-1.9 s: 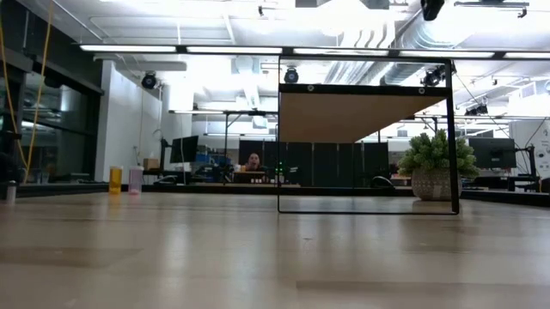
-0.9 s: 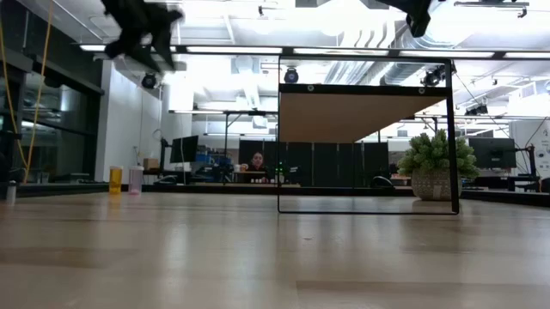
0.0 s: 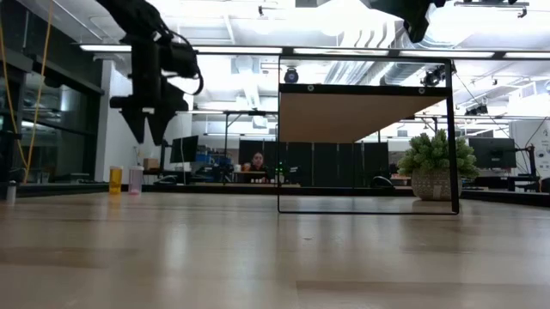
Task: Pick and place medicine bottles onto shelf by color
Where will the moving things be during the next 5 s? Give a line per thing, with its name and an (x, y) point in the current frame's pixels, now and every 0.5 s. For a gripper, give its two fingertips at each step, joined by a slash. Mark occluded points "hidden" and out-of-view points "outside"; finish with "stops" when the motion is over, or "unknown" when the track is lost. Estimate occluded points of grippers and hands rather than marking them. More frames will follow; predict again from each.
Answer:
pink medicine bottle: (135, 180) (135, 180) (135, 180) (135, 180) (135, 180) (135, 180) (136, 180) (140, 176) (181, 129) (244, 69) (280, 76)
robot's left gripper: (141, 144)/(157, 147) (135, 162)/(151, 167) (132, 163)/(148, 169) (134, 166)/(150, 170) (132, 171)/(149, 176) (133, 171)/(145, 175) (135, 172)/(143, 174) (137, 172)/(144, 173) (165, 133)/(172, 132) (244, 57)/(250, 52) (279, 80)/(285, 77)

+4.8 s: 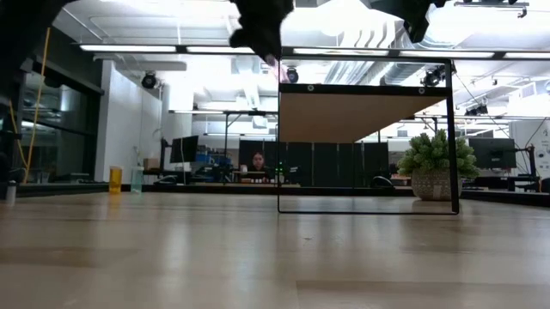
pink medicine bottle: (278, 70) (284, 86) (289, 89) (289, 89) (290, 89) (290, 88) (294, 85) (293, 87) (296, 84) (313, 75) (327, 68)
robot's left gripper: (274, 66)/(279, 62) (280, 82)/(285, 80) (287, 86)/(290, 84) (287, 85)/(291, 83) (288, 85)/(291, 82) (290, 83)/(294, 81) (299, 79)/(303, 77) (294, 83)/(298, 80) (299, 80)/(304, 77) (314, 70)/(320, 66) (327, 60)/(333, 55)
robot's right gripper: outside/(371, 6) outside/(369, 10) (331, 40)/(337, 57) (315, 72)/(315, 72) (310, 81)/(310, 81) (306, 88)/(306, 88) (304, 93)/(304, 93) (321, 88)/(321, 88) (349, 71)/(349, 71) (380, 58)/(380, 58) (405, 55)/(405, 55)

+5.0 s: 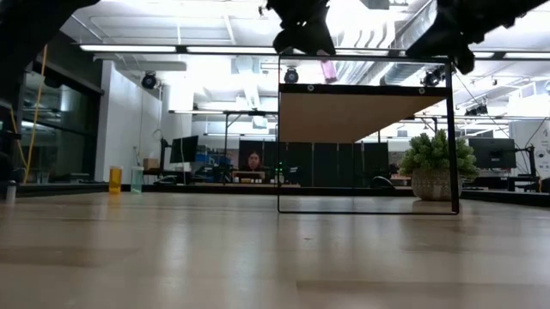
pink medicine bottle: (327, 68) (322, 68) (301, 73) (295, 80) (290, 86) hidden hidden hidden hidden hidden hidden
robot's left gripper: (327, 60)/(333, 55) (327, 59)/(332, 54) (300, 56)/(305, 51) (294, 54)/(298, 50) (292, 84)/(296, 81) (292, 93)/(295, 91) (293, 97)/(296, 95) (290, 98)/(294, 95) (287, 85)/(295, 77) outside outside

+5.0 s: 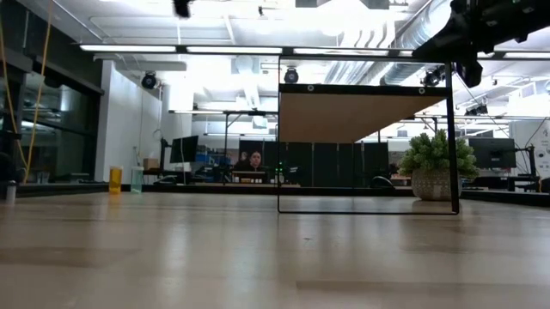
robot's right gripper: (410, 57)/(410, 57) (404, 13)/(404, 13) (435, 0)/(435, 14) outside outside outside outside outside outside outside outside

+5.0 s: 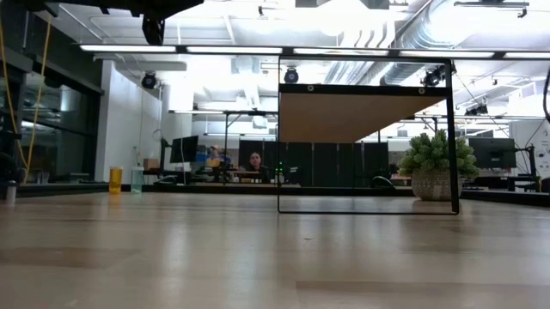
pink medicine bottle: hidden hidden hidden hidden hidden (349, 18) (338, 35) (331, 34) (329, 34) stops
robot's left gripper: outside outside outside outside outside outside (305, 4)/(305, 4) (322, 21)/(322, 21) (318, 31)/(318, 31) (313, 27)/(313, 27) (301, 33)/(301, 33)
robot's right gripper: outside outside outside outside outside (353, 7)/(357, 19) (347, 23)/(351, 34) (340, 20)/(344, 31) (335, 21)/(340, 32) stops

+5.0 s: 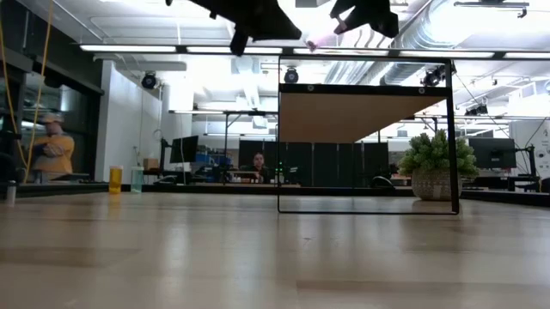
pink medicine bottle: (325, 34) (325, 33) (326, 32) (324, 33) (330, 35) (323, 30) (325, 35) (322, 62) (312, 94) hidden hidden
robot's left gripper: (301, 35)/(301, 35) (312, 43)/(312, 43) (314, 38)/(314, 38) (317, 32)/(317, 32) (301, 28)/(301, 28) (315, 36)/(315, 36) (316, 34)/(316, 34) outside outside stops
robot's right gripper: (332, 21)/(336, 32) (330, 17)/(334, 29) (329, 21)/(334, 31) (322, 15)/(326, 25) (328, 21)/(332, 31) (321, 14)/(325, 24) (319, 14)/(324, 24) (314, 54)/(320, 59) (306, 81)/(311, 85) (301, 85)/(307, 90) (303, 87)/(308, 91)

